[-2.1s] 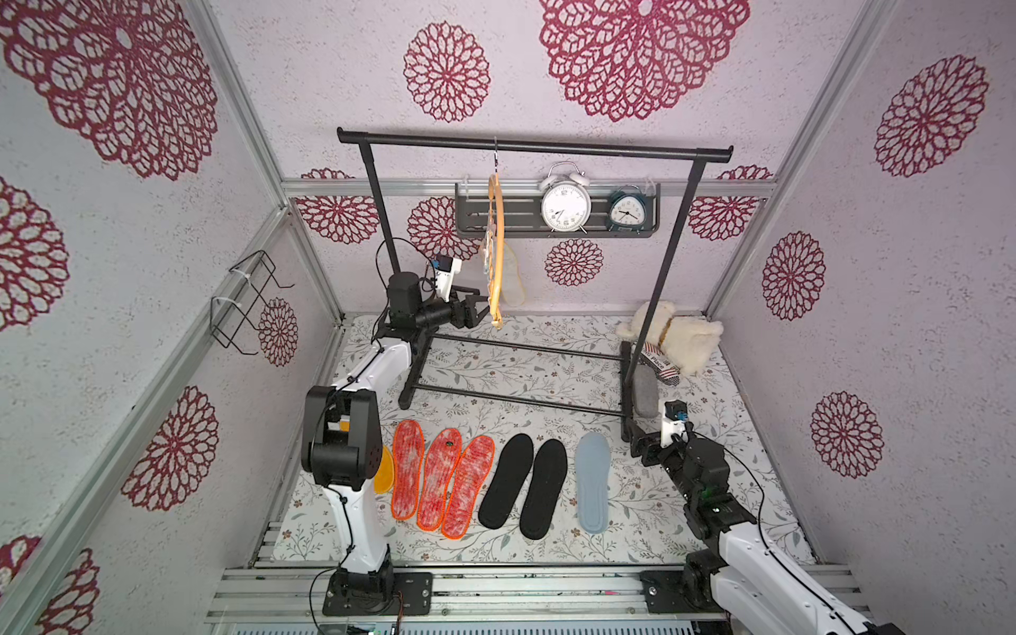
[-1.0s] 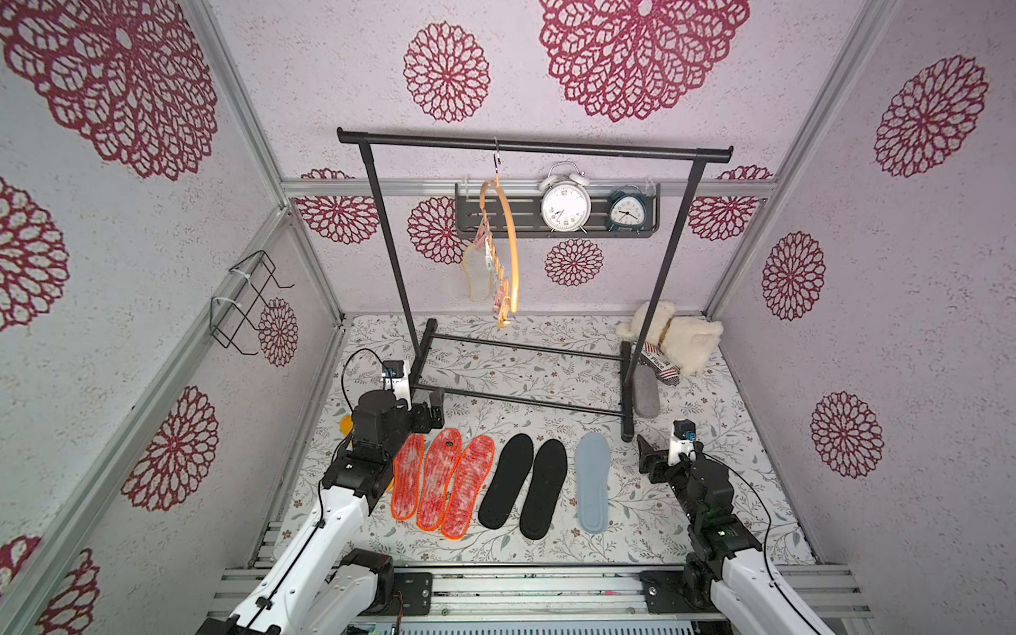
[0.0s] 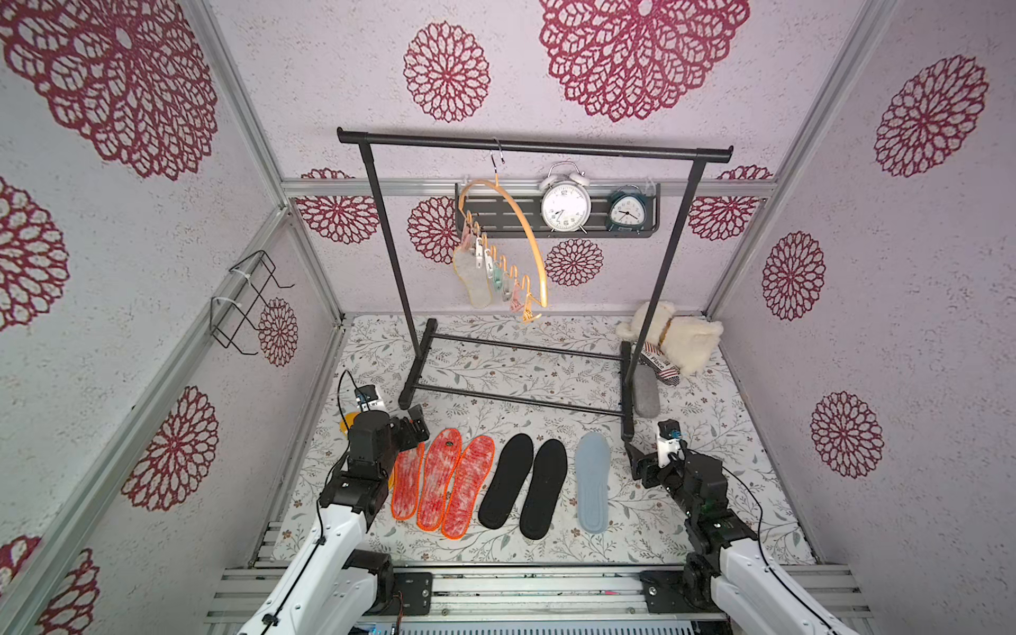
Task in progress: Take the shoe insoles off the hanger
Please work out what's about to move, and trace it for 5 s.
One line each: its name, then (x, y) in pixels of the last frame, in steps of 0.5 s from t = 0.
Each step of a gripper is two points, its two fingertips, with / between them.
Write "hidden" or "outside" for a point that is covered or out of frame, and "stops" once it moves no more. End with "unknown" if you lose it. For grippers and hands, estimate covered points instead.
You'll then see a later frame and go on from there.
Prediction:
orange clip hanger: (503, 249) (512, 247) (511, 247) (508, 249) (504, 251) (505, 251) (498, 251) (496, 251) (497, 251) (510, 250) (527, 248)
white and yellow insole: (472, 276) (481, 272) (480, 273) (477, 275) (474, 277) (486, 270) (483, 270) (491, 269) (484, 274) (474, 292) (478, 310)
robot's left gripper: (379, 421)/(419, 408) (384, 419)/(424, 407) (391, 421)/(430, 411) (399, 423)/(437, 413) (406, 422)/(444, 414) (410, 426)/(447, 417) (412, 427)/(448, 419) (413, 429)/(449, 421) (415, 427)/(451, 419) (414, 393)/(451, 389) (435, 307)/(467, 312)
robot's right gripper: (625, 445)/(654, 437) (585, 415)/(608, 399) (517, 319)/(536, 306) (485, 301)/(502, 287) (475, 299)/(489, 288) (480, 291)/(497, 282) (492, 291)/(512, 283) (498, 288)/(516, 279) (487, 290)/(492, 286) (480, 304)/(481, 303) (494, 324)/(494, 324)

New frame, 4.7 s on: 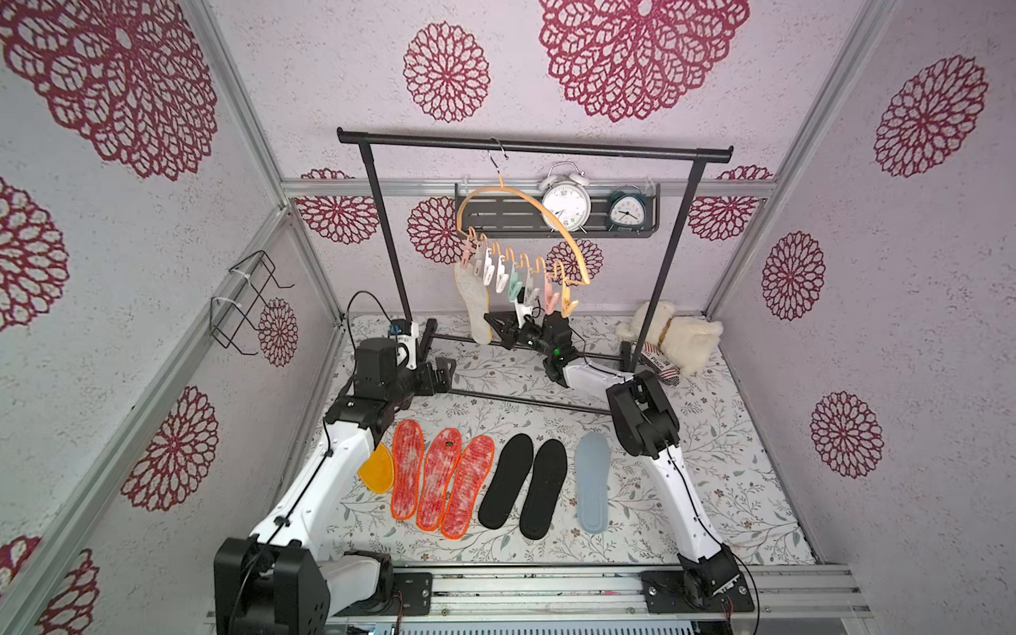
orange clip hanger: (522, 249) (530, 247) (538, 245) (545, 244) (551, 244) (556, 242) (554, 244) (558, 245) (554, 244) (537, 242) (524, 241)
white and yellow insole: (473, 303) (481, 315) (489, 326) (493, 330) (496, 331) (496, 331) (495, 332) (495, 332) (516, 350) (587, 384) (659, 462)
robot's left gripper: (417, 363)/(454, 362) (445, 278)/(475, 286) (462, 269)/(485, 278) (474, 275)/(490, 279) (483, 259)/(488, 261) (480, 258)/(494, 263) (488, 264)/(498, 267) (494, 259)/(497, 260) (492, 259)/(496, 260) (483, 260)/(488, 261) (476, 259)/(481, 259)
robot's right gripper: (485, 315)/(486, 314) (499, 334)/(499, 333) (505, 341)/(505, 341) (507, 346)/(507, 345) (508, 348)/(508, 348) (508, 349)/(508, 348) (511, 347)/(511, 346) (510, 348)/(510, 347) (522, 367)/(523, 366) (590, 391)/(591, 391) (665, 462)/(666, 463)

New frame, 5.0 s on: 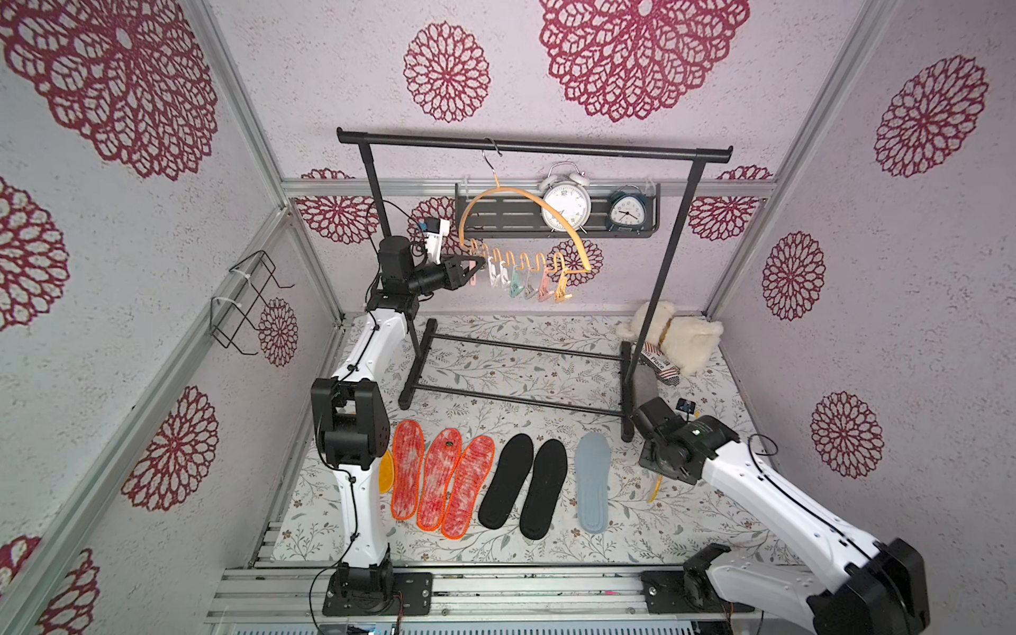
orange clip hanger: (524, 241) (519, 240) (515, 240) (515, 241) (506, 237) (486, 239) (481, 248) stops
robot's left gripper: (476, 259)/(481, 259) (476, 261)/(481, 261) (476, 262)/(481, 262) (476, 263)/(480, 264) (460, 293)/(483, 293) (400, 387)/(441, 385) (360, 427)/(405, 419) (340, 428)/(382, 414) (353, 403)/(392, 394) (350, 391)/(389, 382) (350, 392)/(389, 383)
robot's right gripper: (665, 462)/(666, 463) (656, 475)/(663, 476) (615, 441)/(641, 442) (623, 443)/(655, 434) (619, 445)/(649, 434) (618, 446)/(648, 435) (616, 448)/(646, 436) (625, 432)/(656, 424) (654, 413)/(688, 415) (649, 400)/(689, 401) (644, 400)/(683, 399)

